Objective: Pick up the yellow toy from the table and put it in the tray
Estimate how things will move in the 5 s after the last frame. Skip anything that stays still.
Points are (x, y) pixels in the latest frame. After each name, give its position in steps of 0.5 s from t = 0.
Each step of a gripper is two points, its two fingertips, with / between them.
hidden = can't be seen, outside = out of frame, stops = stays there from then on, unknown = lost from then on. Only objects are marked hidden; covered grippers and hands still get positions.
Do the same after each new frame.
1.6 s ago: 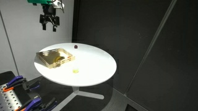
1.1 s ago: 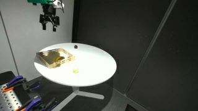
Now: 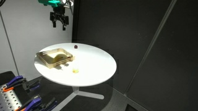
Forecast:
gripper: (63, 31)/(55, 28) (69, 34)/(61, 31) (71, 44)/(63, 41) (74, 52)/(67, 48) (77, 60)/(70, 56) (77, 62)/(70, 58) (76, 62)/(69, 58) (76, 66)/(69, 62) (77, 67)/(71, 63) (79, 68)/(73, 65) (80, 70)/(74, 67)

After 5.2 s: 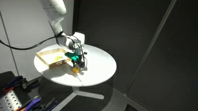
round yellow toy fruit: (75, 70) (76, 71) (77, 71) (77, 69) (74, 63) (69, 57) (64, 54) (62, 53) (61, 52) (61, 50) (60, 48)
gripper: (80, 71)/(74, 67) (80, 72)/(75, 68) (80, 73)/(75, 71) (79, 72)/(75, 69) (78, 65)/(73, 63) (72, 59)/(67, 56) (66, 56)/(61, 54) (64, 55)/(59, 53) (64, 55)/(59, 53) (64, 54)/(59, 52) (63, 50)/(58, 48)

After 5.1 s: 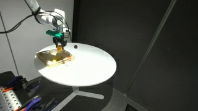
round yellow toy fruit: (60, 48) (55, 46) (52, 46) (52, 48) (51, 50) (50, 53) (50, 55) (48, 58) (43, 56) (42, 55) (42, 55)
gripper: (63, 50)/(57, 48) (57, 48)/(52, 46) (54, 48)/(49, 47) (55, 49)/(49, 48) (54, 51)/(49, 50) (53, 54)/(48, 53) (53, 56)/(47, 55) (54, 57)/(46, 55) (56, 56)/(49, 54) (58, 54)/(51, 52) (57, 51)/(49, 49)

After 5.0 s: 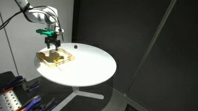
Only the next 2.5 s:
gripper: (57, 51)/(49, 49) (52, 47)/(44, 44) (50, 41)/(41, 38) (49, 35)/(39, 32) (50, 32)/(40, 29) (50, 33)/(40, 30)

